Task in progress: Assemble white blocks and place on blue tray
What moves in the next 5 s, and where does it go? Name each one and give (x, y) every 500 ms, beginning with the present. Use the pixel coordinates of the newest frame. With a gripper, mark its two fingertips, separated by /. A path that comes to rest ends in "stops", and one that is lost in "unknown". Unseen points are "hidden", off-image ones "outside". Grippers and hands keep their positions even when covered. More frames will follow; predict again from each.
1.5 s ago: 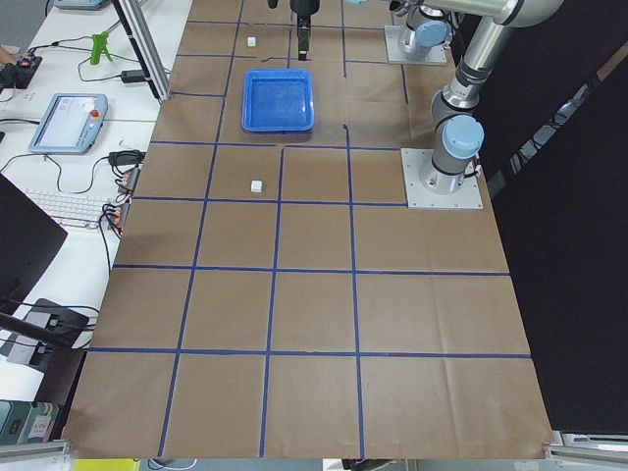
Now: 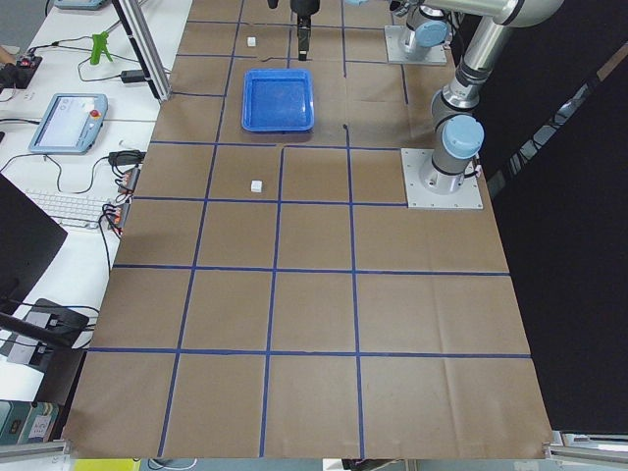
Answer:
white block: (256, 186) (256, 186) (256, 186) (256, 186) (256, 186) (255, 183) (254, 176) (255, 163) (262, 128) (272, 108) (283, 102)
white block: (251, 41) (251, 41) (251, 41) (251, 41) (251, 41) (251, 41) (251, 41) (251, 41) (251, 41) (250, 36) (249, 25)
robot's left gripper: (302, 61)/(302, 41) (297, 80)/(295, 60) (270, 125)/(271, 104) (258, 167)/(262, 147) (257, 188)/(261, 168) (256, 192)/(260, 173) (255, 188)/(257, 180) (250, 163)/(255, 157) (259, 118)/(267, 116) (272, 102)/(280, 101) (279, 104)/(287, 103)
robot's right gripper: outside outside outside outside outside (263, 11)/(242, 10) (261, 31)/(241, 31) (263, 41)/(244, 41) (261, 42)/(245, 42) (256, 43)/(248, 43) (252, 28)/(245, 27)

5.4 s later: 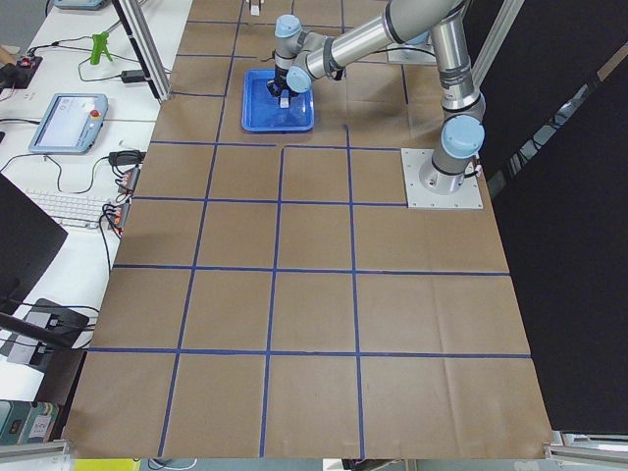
white block: (255, 10) hidden hidden hidden (280, 72) (280, 79) (281, 90) (283, 96) stops
robot's left gripper: (280, 103)/(289, 103) (274, 99)/(293, 99) (275, 84)/(298, 84) (291, 65)/(316, 59) (295, 62)/(317, 49) (297, 62)/(303, 42) stops
robot's right gripper: (264, 11)/(255, 10) (288, 13)/(280, 13) (293, 20)/(284, 19) (290, 36)/(281, 35) (284, 64)/(276, 63) (287, 90)/(278, 89) (287, 97)/(279, 96) stops

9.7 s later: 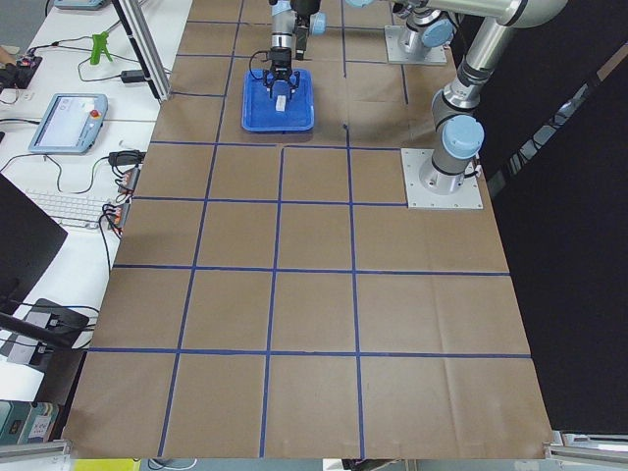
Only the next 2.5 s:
robot's right gripper: (288, 101)/(272, 100) (277, 89)/(256, 85) (272, 61)/(252, 55) (277, 29)/(258, 22) outside outside

